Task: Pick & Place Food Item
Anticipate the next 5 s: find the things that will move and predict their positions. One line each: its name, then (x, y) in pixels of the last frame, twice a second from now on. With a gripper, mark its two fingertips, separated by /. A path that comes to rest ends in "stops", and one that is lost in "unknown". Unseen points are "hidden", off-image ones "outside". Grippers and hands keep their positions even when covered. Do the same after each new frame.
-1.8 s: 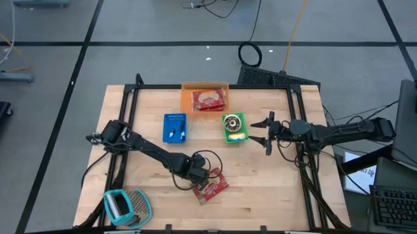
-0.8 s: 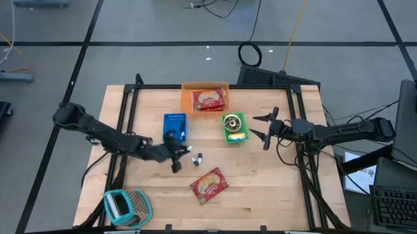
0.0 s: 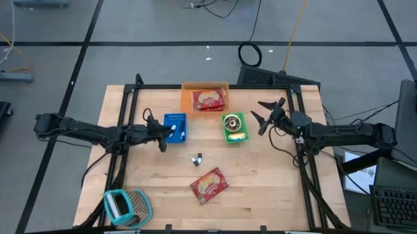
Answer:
robot's left gripper: (174, 128)/(175, 130) (173, 125)/(174, 127) (173, 124)/(174, 127) (173, 124)/(174, 126) (170, 121)/(172, 123) (170, 124)/(172, 125) (175, 123)/(176, 124) (173, 123)/(178, 126) (187, 124)/(191, 129) (198, 148)/(199, 157) (195, 158)/(194, 169)

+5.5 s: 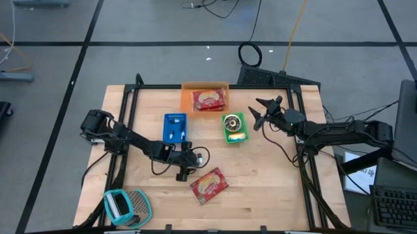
robot's left gripper: (196, 159)/(195, 169) (196, 163)/(196, 168) (198, 162)/(198, 165) (195, 142)/(196, 144) (181, 126)/(183, 128) (174, 122)/(177, 123) (175, 127)/(178, 127) (173, 127)/(179, 128) (177, 120)/(183, 123) (187, 117)/(192, 123) (191, 119)/(195, 125)
robot's right gripper: (248, 106)/(255, 99) (248, 106)/(255, 99) (247, 109)/(253, 101) (246, 111)/(251, 103) (245, 114)/(250, 106) (245, 114)/(250, 106) (245, 114)/(250, 106) (246, 115)/(251, 107) (245, 116)/(250, 107) (235, 147)/(235, 137) (223, 180)/(219, 170)

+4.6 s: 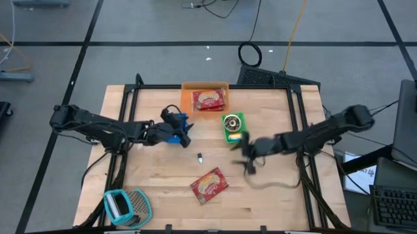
red snack packet: (209, 186) (209, 186) (207, 185) (205, 181) (203, 177) (203, 177) (203, 177) (203, 177) (204, 176) (208, 174) (212, 151)
robot's right gripper: (231, 159)/(230, 148) (221, 185)/(217, 174) (218, 187)/(216, 178) (213, 181)/(213, 181) (206, 179)/(206, 179) (218, 189)/(216, 184) (222, 182)/(217, 174) (222, 177)/(219, 173) (222, 176)/(221, 176) (220, 167)/(220, 167) (218, 154)/(218, 154)

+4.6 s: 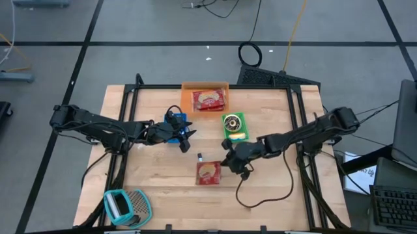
red snack packet: (209, 173) (212, 145) (215, 118) (218, 90) (212, 93) (205, 95) (204, 96) (205, 97) stops
robot's right gripper: (220, 165)/(220, 165) (218, 149)/(218, 149) (221, 106)/(221, 106) (219, 77)/(219, 77) (201, 76)/(201, 76) (202, 85)/(202, 85) (213, 85)/(213, 85) (225, 90)/(225, 90) (223, 93)/(225, 86) (229, 117)/(229, 106) (242, 137)/(241, 126)

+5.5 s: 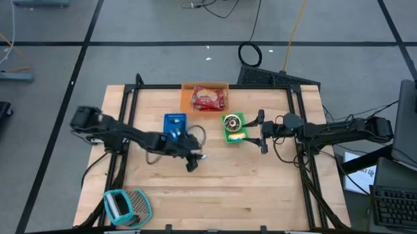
robot's left gripper: (201, 148)/(203, 155) (200, 153)/(202, 160) (199, 152)/(201, 159) (201, 152)/(203, 159) (201, 155)/(202, 160) (202, 156)/(203, 160) (199, 142)/(200, 145) (174, 131)/(175, 133) (181, 138)/(182, 141) (176, 129)/(177, 131) (174, 122)/(176, 124)

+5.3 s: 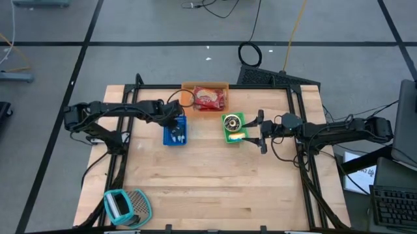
robot's left gripper: (171, 121)/(175, 125) (170, 114)/(177, 121) (164, 123)/(166, 134) (164, 131)/(164, 142) stops
robot's right gripper: (242, 138)/(241, 127) (242, 138)/(241, 127) (243, 134)/(244, 124) (257, 127)/(258, 117) (267, 129)/(268, 118) (262, 131)/(263, 121) stops

